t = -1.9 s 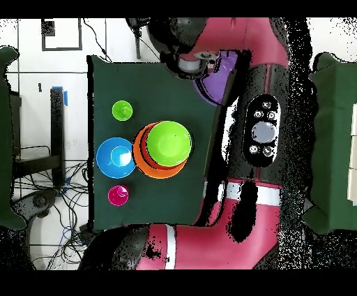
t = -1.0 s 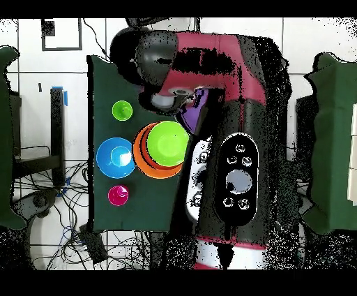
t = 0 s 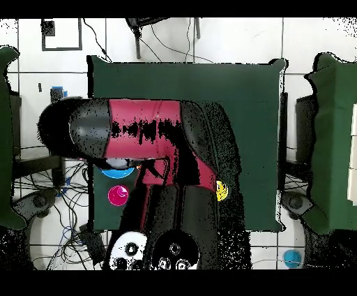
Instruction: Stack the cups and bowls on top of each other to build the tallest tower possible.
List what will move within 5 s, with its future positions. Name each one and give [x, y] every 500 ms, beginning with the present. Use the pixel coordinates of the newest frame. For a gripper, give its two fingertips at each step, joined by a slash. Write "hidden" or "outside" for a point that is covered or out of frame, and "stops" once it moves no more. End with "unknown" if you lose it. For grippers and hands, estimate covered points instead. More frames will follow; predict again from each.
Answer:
purple bowl: hidden [162, 152] [161, 155] [164, 156] [166, 157] [166, 160] [166, 162] [168, 163] [170, 166] [172, 167] [168, 170]
green bowl: hidden [168, 144] [168, 144] [168, 144] [168, 144] [168, 144] [168, 144] [169, 144] [171, 149] [172, 157] [171, 158]
gripper: [150, 141]/[150, 141] [137, 148]/[137, 148] [137, 151]/[137, 151] [141, 154]/[141, 154] [144, 154]/[144, 154] [146, 157]/[146, 157] [146, 157]/[146, 157] [146, 158]/[146, 158] [149, 160]/[149, 160] [151, 166]/[151, 166] [146, 167]/[146, 167]

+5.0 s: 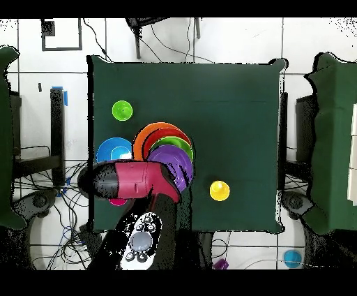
purple bowl: [168, 170] [159, 175] [159, 176] [161, 176] [164, 177] [165, 176] [165, 173] [166, 171] [167, 169] [167, 164] [168, 157]
gripper: [146, 167]/[146, 167] [136, 170]/[136, 170] [133, 171]/[133, 171] [138, 170]/[138, 170] [142, 171]/[142, 171] [143, 170]/[143, 170] [144, 167]/[144, 167] [145, 165]/[145, 165] [146, 163]/[146, 163] [146, 160]/[146, 160] [147, 151]/[147, 151]

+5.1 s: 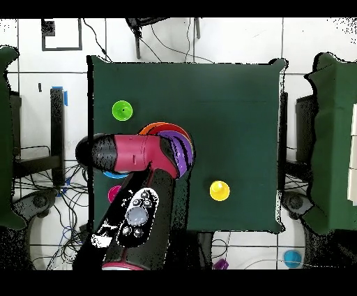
purple bowl: [168, 155] [168, 150] [168, 150] [168, 150] [165, 147] stops
gripper: [147, 149]/[147, 149] [143, 143]/[150, 145] [139, 139]/[150, 142] [139, 135]/[150, 139] [134, 125]/[145, 128] [126, 112]/[138, 116] [119, 103]/[131, 107] [115, 104]/[127, 108] [116, 108]/[128, 112] [116, 112]/[128, 115] [103, 115]/[115, 119]

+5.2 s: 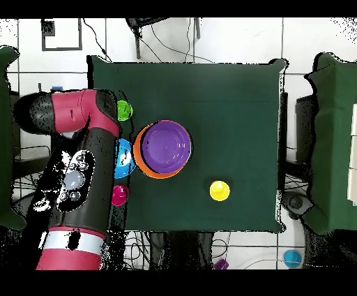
gripper: [100, 115]/[111, 120] [101, 116]/[112, 120] [105, 120]/[115, 123] [106, 121]/[116, 124] [108, 120]/[118, 123] [110, 122]/[120, 125] [111, 122]/[120, 125] [110, 125]/[119, 128] [111, 131]/[119, 135] [109, 136]/[118, 140] [109, 137]/[117, 141]

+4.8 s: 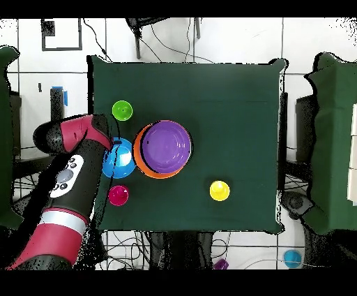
blue bowl: [117, 158] [117, 158] [117, 158] [120, 157] [120, 156] [113, 152] [108, 147] [114, 143] [118, 148] [120, 154] [124, 156]
gripper: [109, 137]/[118, 141] [109, 140]/[117, 144] [110, 144]/[117, 149] [113, 145]/[113, 145] [111, 144]/[111, 144] [100, 137]/[100, 137] [92, 129]/[92, 129] [100, 122]/[100, 122] [105, 127]/[105, 127] [108, 134]/[108, 134] [112, 137]/[112, 137]

